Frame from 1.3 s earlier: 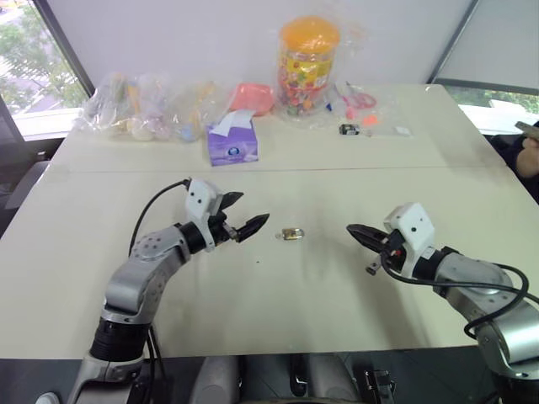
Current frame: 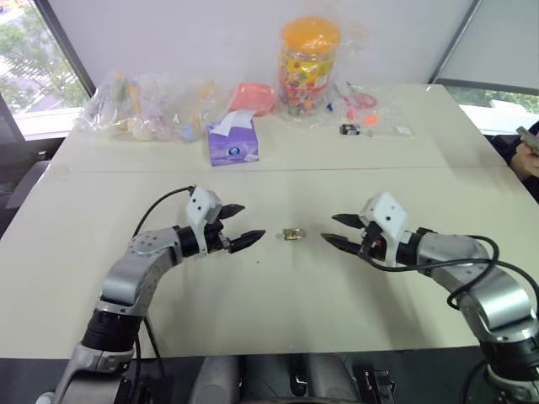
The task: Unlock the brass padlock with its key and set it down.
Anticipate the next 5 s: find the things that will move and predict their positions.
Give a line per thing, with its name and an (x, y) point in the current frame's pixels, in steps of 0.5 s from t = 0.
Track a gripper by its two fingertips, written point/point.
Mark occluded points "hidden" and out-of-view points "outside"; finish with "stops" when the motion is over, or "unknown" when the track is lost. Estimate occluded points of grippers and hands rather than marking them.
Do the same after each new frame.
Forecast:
brass padlock: (294, 234) (293, 234) (293, 234) (295, 216) (292, 201) (289, 201) (290, 202) (292, 205) (293, 210) (293, 212) (287, 216)
small metal key: (280, 236) (279, 235) (280, 234) (281, 216) (277, 200) (274, 200) (276, 201) (277, 205) (278, 209) (277, 212) (271, 217)
left gripper: (245, 207)/(266, 231) (245, 204)/(264, 230) (243, 203)/(261, 230) (251, 194)/(269, 219) (263, 192)/(276, 216) (274, 199)/(277, 207) (278, 200)/(279, 204) (280, 204)/(280, 207) (281, 208)/(281, 211) (281, 209)/(282, 215) (279, 209)/(286, 225)
right gripper: (331, 217)/(321, 235) (310, 219)/(300, 242) (290, 225)/(287, 239) (287, 209)/(287, 222) (284, 192)/(283, 204) (281, 192)/(279, 203) (282, 192)/(279, 204) (283, 196)/(281, 208) (283, 201)/(283, 214) (282, 204)/(283, 217) (279, 208)/(280, 222)

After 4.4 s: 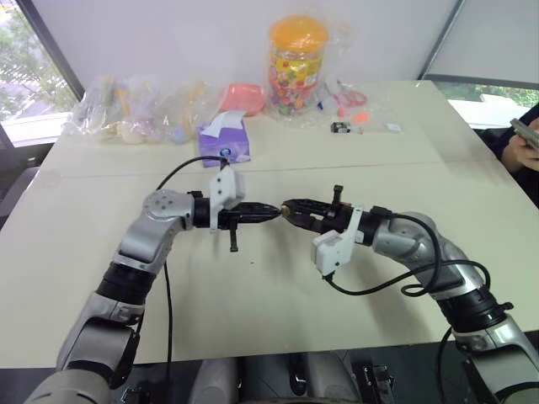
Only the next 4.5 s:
brass padlock: (294, 211) (288, 215) (285, 216) (286, 213) (283, 212) (284, 217) (285, 220) (290, 228) (296, 241) (297, 244)
small metal key: (278, 211) (272, 216) (269, 219) hidden hidden hidden hidden hidden hidden hidden
left gripper: (281, 210)/(281, 213) (279, 209)/(285, 223) (280, 209)/(287, 225) (281, 210)/(287, 218) (278, 210)/(285, 217) (280, 213)/(286, 221) (281, 214)/(288, 223) (285, 220)/(291, 229) (293, 230)/(301, 242) (297, 228)/(307, 246)
right gripper: (283, 203)/(283, 215) (280, 207)/(281, 221) (277, 209)/(280, 224) (278, 204)/(281, 231) (294, 196)/(291, 234) (292, 206)/(291, 222) (292, 216)/(292, 220) (310, 233)/(310, 238) (337, 244)/(336, 248) (339, 236)/(338, 239)

